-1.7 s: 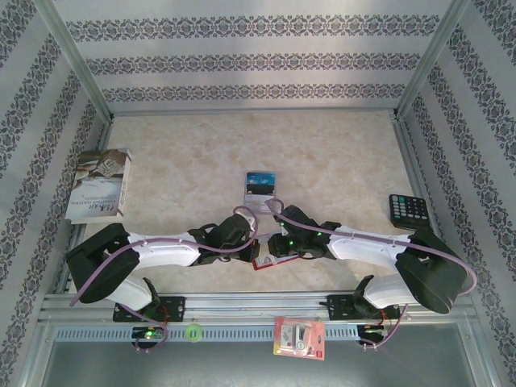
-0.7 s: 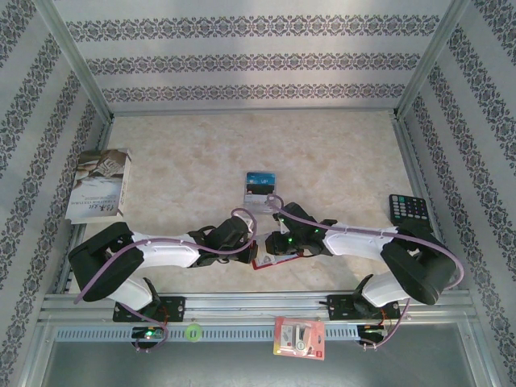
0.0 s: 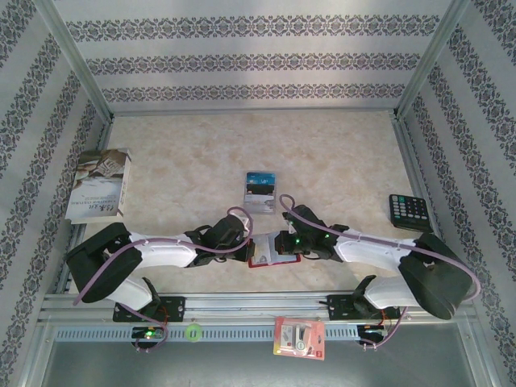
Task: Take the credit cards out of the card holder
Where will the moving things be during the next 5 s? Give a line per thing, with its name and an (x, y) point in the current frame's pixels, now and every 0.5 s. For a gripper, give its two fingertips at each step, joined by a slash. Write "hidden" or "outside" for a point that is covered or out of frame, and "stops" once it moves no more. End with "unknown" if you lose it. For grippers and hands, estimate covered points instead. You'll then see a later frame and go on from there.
robot's right gripper: (276, 245)/(276, 245) (267, 248)/(271, 248) (264, 247)/(268, 248) (265, 248)/(266, 248) (269, 245)/(269, 245) (279, 243)/(279, 243) (280, 244)/(280, 244) (270, 242)/(275, 242) (269, 246)/(278, 245) (273, 238)/(282, 237) (271, 245)/(279, 244)

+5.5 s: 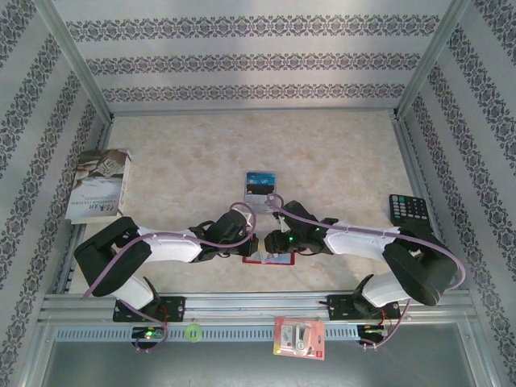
white patterned credit card: (269, 248) (271, 244) (276, 228) (260, 193) (259, 195) (259, 194) (260, 194) (260, 197) stops
robot's left gripper: (257, 245)/(257, 245) (257, 245)/(257, 245) (251, 244)/(256, 245) (225, 234)/(246, 238) (212, 239)/(234, 241) (207, 243)/(230, 243) (204, 245)/(228, 244) (203, 247)/(227, 245) (205, 247)/(228, 245) (206, 238)/(228, 236) (199, 240)/(221, 237)
robot's right gripper: (267, 246)/(275, 246) (272, 241)/(273, 241) (279, 227)/(279, 227) (262, 193)/(262, 193) (261, 190)/(261, 190) (261, 189)/(261, 189) (260, 190)/(260, 190) (260, 194)/(260, 194) (259, 190)/(263, 183) (252, 186)/(260, 182) (250, 249)/(258, 243)

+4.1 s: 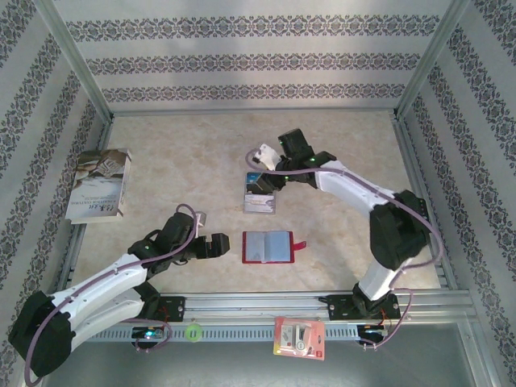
red card holder: (268, 248) (268, 248) (268, 248) (268, 247) (262, 246) stops
robot's left gripper: (205, 246)/(228, 244) (205, 240)/(227, 238) (199, 240)/(220, 237) (197, 241)/(219, 238) (208, 244)/(222, 242) (237, 245)/(241, 245) (239, 246)/(240, 246) (242, 246)/(242, 246) stops
robot's right gripper: (258, 182)/(263, 174) (253, 205)/(263, 201) (249, 253)/(258, 247) (246, 252)/(253, 247) (247, 247)/(247, 247) (246, 244)/(246, 244) (250, 241)/(250, 241) (263, 236)/(271, 235) (256, 240)/(259, 240) (279, 239)/(282, 238) (257, 246)/(259, 246)

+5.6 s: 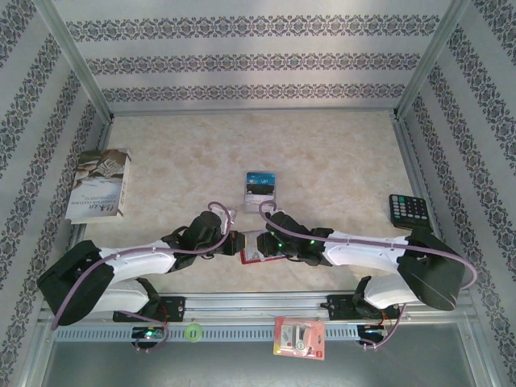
white patterned credit card: (254, 246) (255, 246) (255, 246) (255, 246) (255, 246) (265, 246) (265, 247) (263, 248) (260, 249) stops
robot's left gripper: (246, 240)/(246, 240) (243, 243)/(243, 243) (241, 245)/(242, 245) (242, 245)/(242, 245) (243, 244)/(243, 244) (243, 243)/(243, 243) (240, 244)/(241, 244) (254, 249)/(256, 249) (255, 250)/(260, 251) (254, 250)/(259, 251) (247, 249)/(252, 251)
robot's right gripper: (260, 242)/(264, 242) (255, 242)/(259, 241) (258, 241)/(262, 241) (260, 242)/(264, 242) (261, 242)/(261, 242) (271, 240)/(272, 240) (274, 245)/(274, 245) (267, 245)/(267, 245) (267, 244)/(267, 244) (270, 241)/(270, 241) (260, 246)/(263, 246)

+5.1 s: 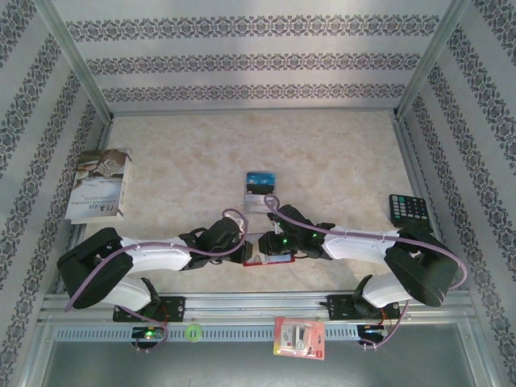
white patterned credit card: (257, 249) (258, 248) (259, 248) (260, 248) (273, 247) (278, 245) (276, 242) (272, 225) (266, 209) (260, 194) (260, 196)
robot's left gripper: (247, 250)/(252, 251) (248, 249)/(251, 250) (248, 249)/(251, 249) (249, 249)/(251, 249) (249, 249)/(250, 249) (249, 249)/(250, 249) (249, 249)/(250, 249) (244, 247)/(253, 248) (230, 240)/(252, 244) (213, 240)/(235, 243) (207, 242)/(231, 242)
robot's right gripper: (260, 246)/(264, 246) (263, 245)/(267, 245) (263, 245)/(268, 246) (265, 245)/(265, 245) (275, 244)/(275, 244) (282, 241)/(282, 241) (272, 244)/(278, 244) (270, 220)/(270, 220) (260, 194)/(261, 194) stops

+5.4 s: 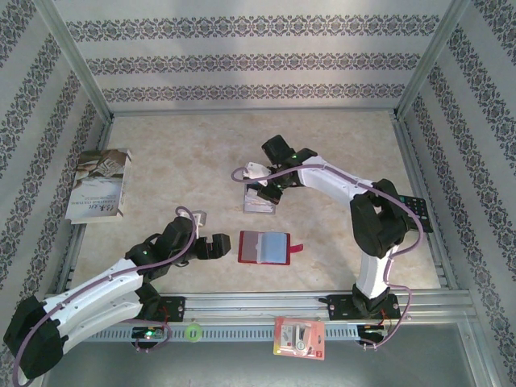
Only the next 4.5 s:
robot's left gripper: (205, 242)/(229, 242) (205, 243)/(228, 242) (199, 226)/(224, 224) (168, 173)/(198, 172) (151, 184)/(179, 185) (147, 185)/(175, 183) stops
robot's right gripper: (261, 195)/(261, 195) (257, 195)/(260, 188) (270, 184)/(287, 174) (295, 185)/(322, 184) (307, 185)/(336, 187) (314, 183)/(344, 187) (333, 179)/(363, 186) (352, 180)/(383, 188) (341, 179)/(369, 182) (343, 176)/(371, 180)

